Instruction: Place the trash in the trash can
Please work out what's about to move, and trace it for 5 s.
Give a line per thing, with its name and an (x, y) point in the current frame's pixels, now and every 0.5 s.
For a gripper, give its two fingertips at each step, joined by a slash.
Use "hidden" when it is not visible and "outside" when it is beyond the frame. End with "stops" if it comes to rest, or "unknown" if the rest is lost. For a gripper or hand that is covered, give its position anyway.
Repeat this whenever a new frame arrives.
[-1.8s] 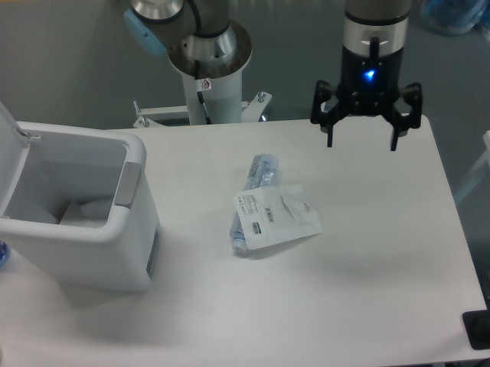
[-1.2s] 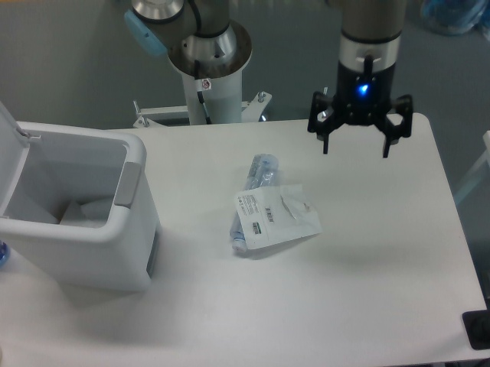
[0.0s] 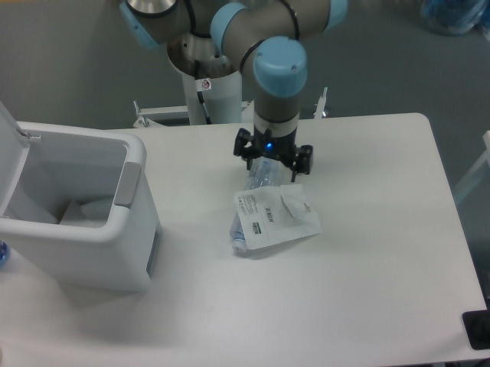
white plastic packet with label: (277, 216) (277, 216) (277, 216) (277, 216) (277, 216) (274, 214) (271, 213) (270, 213) (284, 224) (261, 209) (161, 143)
gripper: (290, 178)/(250, 167) (268, 187)/(230, 175) (261, 197)/(224, 184) (261, 199)/(224, 186) (261, 202)/(224, 188) (261, 202)/(225, 189) (250, 201)/(237, 196) (246, 200)/(245, 200) (271, 213)/(271, 213) (277, 160)/(277, 160) (164, 69)/(164, 69)

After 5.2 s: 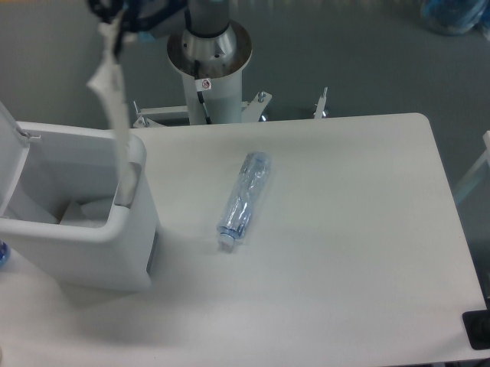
white plastic packet with label: (116, 113) (66, 140) (47, 151) (64, 191) (80, 216) stops
gripper: (106, 58)/(106, 58) (59, 95)/(59, 95) (47, 108)/(47, 108) (66, 143)/(41, 130) (109, 140)/(47, 115) (312, 184)/(257, 188) (306, 223)/(260, 227) (279, 256)/(234, 255) (253, 258)/(213, 249) (242, 253)/(205, 242) (239, 248)/(202, 236)

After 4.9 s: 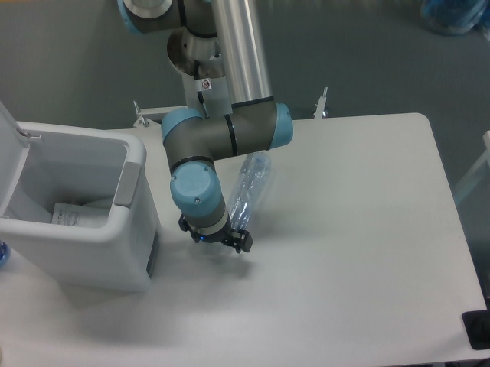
clear plastic bottle: (244, 200) (244, 200) (244, 200) (243, 196) (259, 200) (325, 203) (289, 170) (172, 141) (89, 155) (52, 177) (60, 200)
gripper: (239, 249)/(202, 236) (238, 246)/(202, 234) (235, 246)/(208, 237) (229, 244)/(215, 239) (241, 249)/(229, 246) (345, 241)/(328, 242) (319, 186)/(296, 189) (158, 150)/(132, 148) (48, 174)/(21, 168) outside outside

